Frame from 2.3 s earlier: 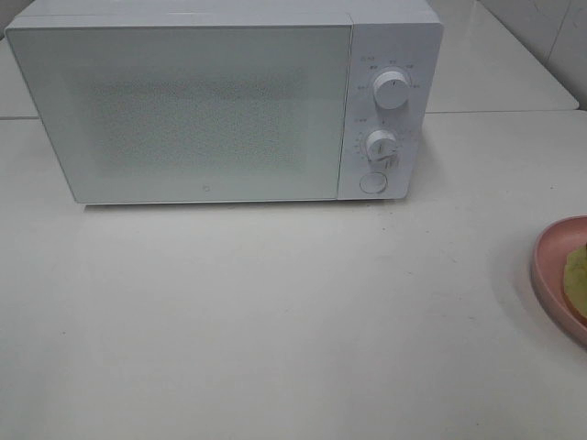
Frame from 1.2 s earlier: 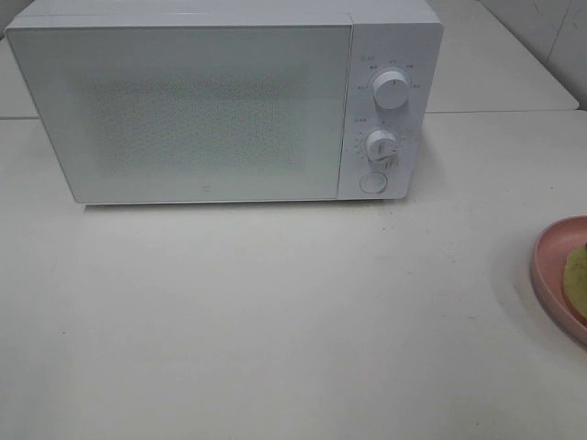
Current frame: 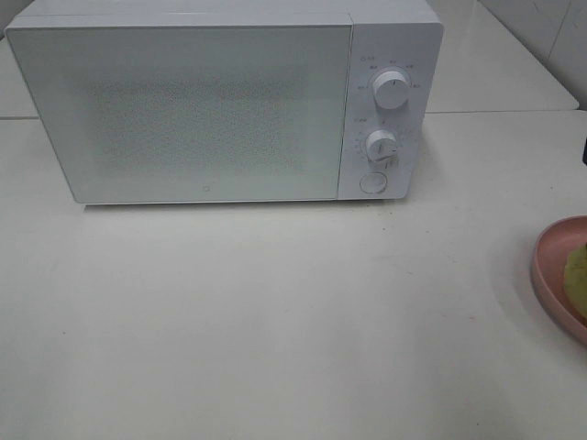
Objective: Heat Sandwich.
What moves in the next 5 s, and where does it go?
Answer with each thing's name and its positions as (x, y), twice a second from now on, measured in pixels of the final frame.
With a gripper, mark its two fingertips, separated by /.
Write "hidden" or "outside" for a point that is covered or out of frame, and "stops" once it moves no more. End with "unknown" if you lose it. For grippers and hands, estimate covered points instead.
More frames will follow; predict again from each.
black robot gripper: outside outside (511, 123)/(519, 122) (466, 147)/(476, 146) (424, 174)/(433, 173) (405, 193)/(413, 192) (413, 178)/(420, 177) (431, 202)/(435, 205) (432, 216)/(435, 221) (417, 216)/(420, 221) (400, 203)/(402, 209)

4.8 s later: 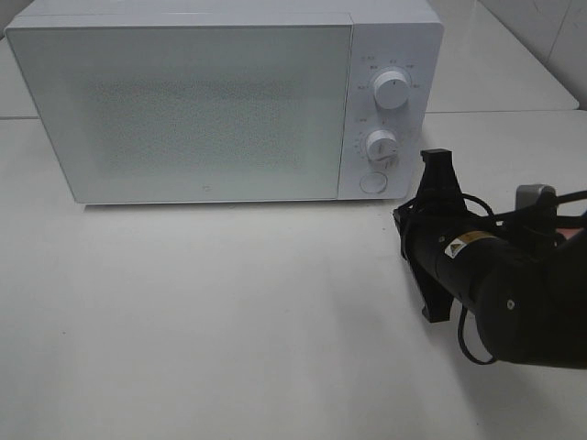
white microwave door: (191, 114) (191, 114) (191, 114) (191, 114) (191, 114) (188, 124) (161, 161) (114, 205) (101, 215) stops
black robot gripper: (405, 209)/(407, 214) (393, 194)/(394, 200) (380, 180)/(381, 185) (372, 182)/(373, 187) (372, 179)/(373, 184) (370, 179)/(371, 185) (369, 180)/(370, 185) (368, 177)/(369, 183) (369, 177)/(370, 182) (368, 182)/(369, 187) (364, 189)/(367, 193)

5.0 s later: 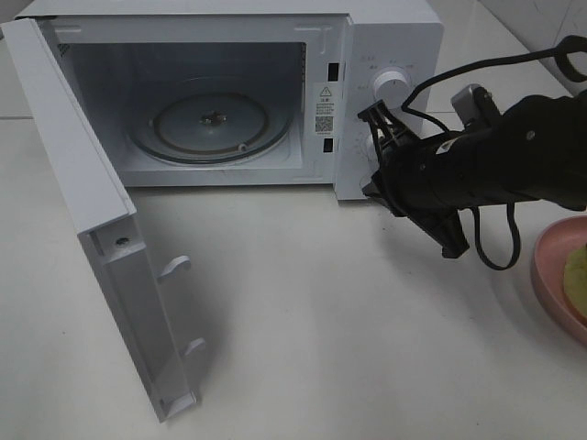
black robot gripper: (364, 189)/(367, 193) (368, 251)/(372, 257) (413, 312)/(420, 316) (448, 317)/(476, 312) (478, 307)/(533, 292) (506, 294)/(579, 271) (526, 265)/(584, 245) (530, 261)/(585, 245) (511, 294)/(583, 283) (513, 303)/(570, 294) (536, 301)/(554, 293)

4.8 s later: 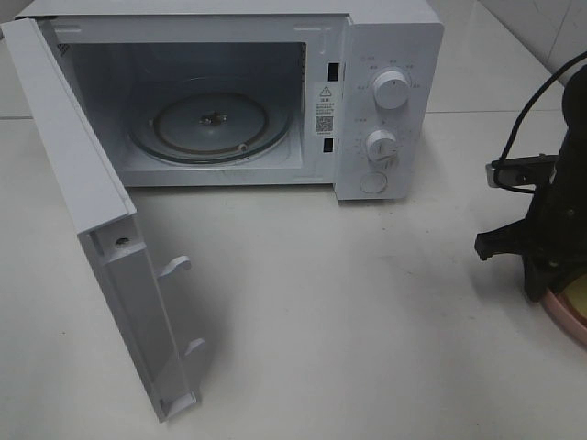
pink plate: (581, 280) (584, 280) (585, 275) (585, 272) (578, 274) (557, 275) (536, 277) (486, 280) (444, 275) (385, 268) (368, 266)
sandwich: (585, 279) (585, 279) (585, 273) (585, 270) (581, 272) (568, 272) (555, 273) (509, 270) (453, 258) (396, 257) (377, 255)
black robot gripper: (534, 301)/(554, 292) (540, 302)/(554, 293) (547, 298)/(561, 288) (553, 299)/(567, 288) (548, 310)/(560, 298) (525, 322)/(535, 309) (502, 333)/(510, 320) (472, 353)/(477, 339) (460, 353)/(462, 337) (440, 328)/(442, 314) (431, 322)/(433, 308)

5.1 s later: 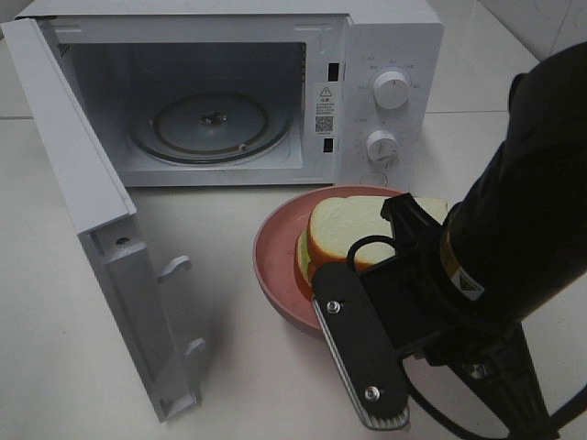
pink plate: (364, 266) (351, 251) (338, 236) (324, 226) (287, 205) (255, 186) (233, 169) (214, 161) (204, 147) (205, 135) (207, 131)
sandwich: (373, 255) (361, 239) (348, 223) (334, 214) (298, 192) (269, 174) (245, 161) (227, 154) (216, 140) (216, 129) (217, 124)
black robot gripper: (429, 321)/(431, 307) (420, 302)/(422, 288) (411, 283)/(413, 270) (399, 269)/(402, 257) (358, 247)/(360, 235) (317, 225)/(320, 214) (289, 206)/(292, 195) (265, 198)/(268, 187) (246, 182)/(248, 171) (233, 171)/(235, 161) (231, 165)/(233, 156)

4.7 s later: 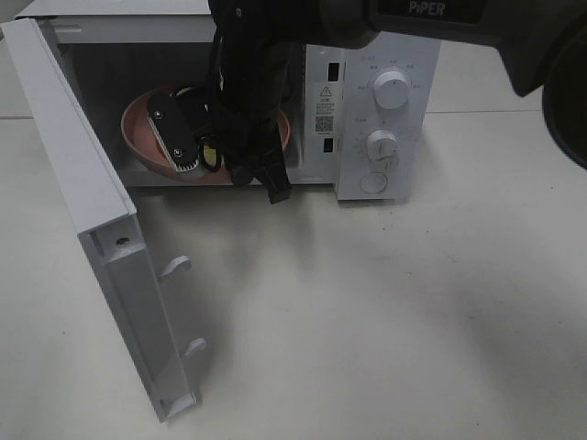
pink plate: (205, 135) (207, 129) (209, 124) (210, 122) (211, 125) stops
sandwich: (216, 127) (217, 122) stops
black robot gripper: (231, 170)/(233, 159) (231, 163)/(233, 154) (230, 157)/(232, 148) (233, 157)/(234, 144) (238, 163)/(239, 141) (243, 169)/(243, 139) (266, 187)/(267, 152) (296, 210)/(299, 171) (330, 238)/(335, 193) (369, 268)/(378, 219) (433, 284)/(450, 245)

